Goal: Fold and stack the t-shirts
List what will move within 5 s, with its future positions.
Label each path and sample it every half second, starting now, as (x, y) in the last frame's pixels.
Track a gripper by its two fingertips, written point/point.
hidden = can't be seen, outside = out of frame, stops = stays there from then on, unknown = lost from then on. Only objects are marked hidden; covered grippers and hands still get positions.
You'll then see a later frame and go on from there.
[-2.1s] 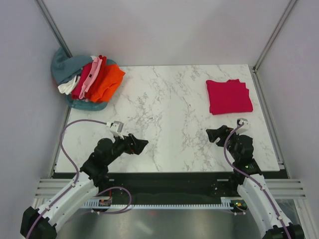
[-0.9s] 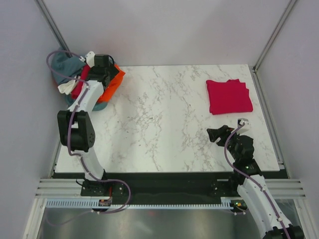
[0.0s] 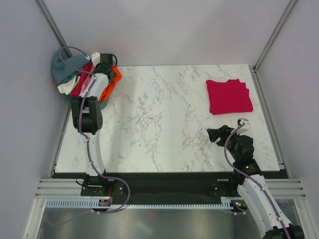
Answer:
orange t-shirt: (106, 83) (103, 68) (122, 59) (168, 127) (168, 127) (168, 127) (168, 127) (168, 127) (167, 125) (159, 111) (154, 104)
robot's left gripper: (108, 78)/(108, 78) (91, 54)/(91, 54) (126, 45)/(126, 45) (134, 133)/(145, 126) (140, 127)/(149, 124) (142, 122)/(149, 119) (140, 118)/(146, 115) (144, 116)/(147, 115) (146, 114)/(146, 114) (134, 96)/(134, 96) (116, 88)/(116, 88)
robot's right gripper: (207, 130)/(216, 131) (207, 130)/(216, 131) (208, 129)/(216, 131) (208, 129)/(216, 131) (208, 132)/(213, 133) (194, 124)/(198, 124) (173, 118)/(179, 119) (168, 124)/(174, 123) (173, 122)/(173, 122) (194, 98)/(194, 98) (209, 100)/(209, 100)

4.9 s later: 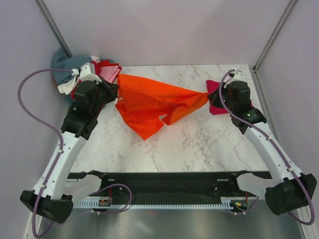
orange t-shirt: (154, 102) (155, 114) (155, 118) (158, 132) (155, 121) stops
robot's left gripper: (117, 85)/(117, 85) (105, 91)/(105, 91) (89, 88)/(89, 88) (114, 97)/(114, 97) (110, 96)/(122, 86) (111, 119)/(123, 109) (122, 139)/(133, 129) (117, 145)/(126, 136) (115, 148)/(124, 138) (115, 148)/(124, 139) (116, 154)/(124, 147)
robot's right gripper: (209, 96)/(209, 96) (212, 105)/(212, 105) (220, 101)/(220, 101) (202, 105)/(202, 105) (191, 94)/(200, 97) (188, 128)/(198, 128) (198, 135)/(207, 136) (200, 144)/(209, 146) (199, 149)/(207, 150) (194, 140)/(203, 139) (193, 139)/(202, 137)

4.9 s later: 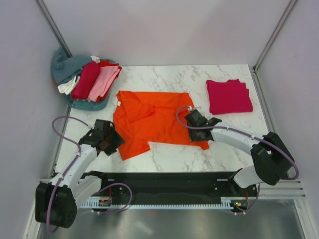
robot's left gripper: (116, 150)/(124, 142) (117, 154)/(122, 150) (122, 149)/(122, 149) (116, 147)/(116, 147) (114, 146)/(114, 146) (114, 146)/(114, 146) (115, 146)/(115, 146) (117, 135)/(117, 135) (121, 149)/(122, 148) (124, 153)/(126, 150) (125, 158)/(128, 155)
robot's right gripper: (193, 139)/(202, 138) (194, 140)/(203, 138) (193, 137)/(202, 135) (202, 133)/(210, 132) (216, 131)/(224, 133) (206, 144)/(213, 147) (209, 143)/(210, 143) (212, 126)/(212, 126) (210, 129)/(210, 129) stops

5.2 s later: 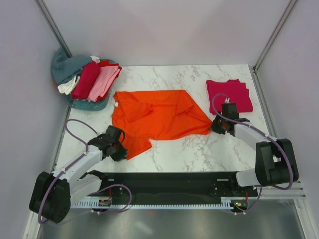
orange t-shirt: (156, 118) (156, 113) (152, 98) (146, 92) (154, 124) (163, 127) (165, 109) (165, 93) (164, 106) (164, 109) (165, 110)
robot's left gripper: (126, 157)/(127, 156) (128, 134)/(128, 134) (113, 76)/(113, 76) (36, 66)/(36, 66) (101, 67)/(101, 67) (103, 16)/(103, 16) (117, 50)/(117, 50) (123, 101)/(123, 101) (120, 129)/(120, 129) (120, 131)/(120, 131) (120, 128)/(120, 128)
robot's right gripper: (209, 129)/(209, 129) (207, 127)/(207, 127) (206, 78)/(206, 78) (243, 69)/(243, 69) (225, 70)/(225, 70) (218, 44)/(218, 44) (205, 71)/(205, 71) (203, 115)/(203, 115) (210, 133)/(210, 133) (213, 133)/(213, 133) (214, 128)/(214, 128)

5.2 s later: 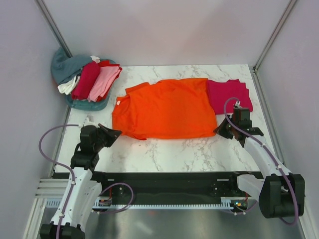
orange t-shirt: (165, 110) (160, 98) (152, 92) (158, 88) (160, 64) (160, 60) (163, 91) (161, 105) (162, 109) (161, 107) (161, 104)
robot's left gripper: (120, 132)/(120, 132) (109, 95)/(109, 95) (38, 45)/(38, 45) (93, 35)/(93, 35) outside (113, 60)/(113, 60) (113, 102)/(113, 102) (112, 126)/(112, 126) (116, 134)/(116, 134) (111, 120)/(111, 120) (112, 112)/(112, 112)
robot's right gripper: (214, 131)/(214, 131) (215, 101)/(215, 101) (264, 59)/(264, 59) (236, 54)/(236, 54) (241, 16)/(241, 16) (214, 78)/(214, 78) (210, 116)/(210, 116) (215, 130)/(215, 130) (216, 134)/(216, 134) (211, 118)/(211, 118) (210, 109)/(210, 109)

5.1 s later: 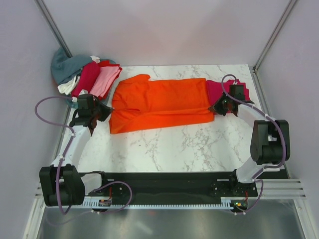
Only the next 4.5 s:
folded crimson t-shirt: (229, 97) (229, 97) (229, 97) (229, 97) (229, 97) (229, 97) (229, 97) (229, 97) (235, 97) (239, 96)
robot's left gripper: (112, 109)/(112, 109) (113, 106)/(113, 106) (113, 104)/(113, 104) (111, 104)/(116, 96) (112, 114)/(116, 107) (112, 124)/(116, 119) (109, 126)/(112, 121) (110, 125)/(113, 119) (110, 123)/(113, 118) (111, 125)/(115, 120)
robot's right gripper: (209, 109)/(209, 109) (209, 107)/(209, 107) (208, 104)/(208, 104) (203, 102)/(209, 107) (207, 113)/(213, 117) (210, 115)/(211, 116) (207, 121)/(213, 125) (207, 97)/(207, 97) (214, 100)/(214, 100) (215, 98)/(219, 101)

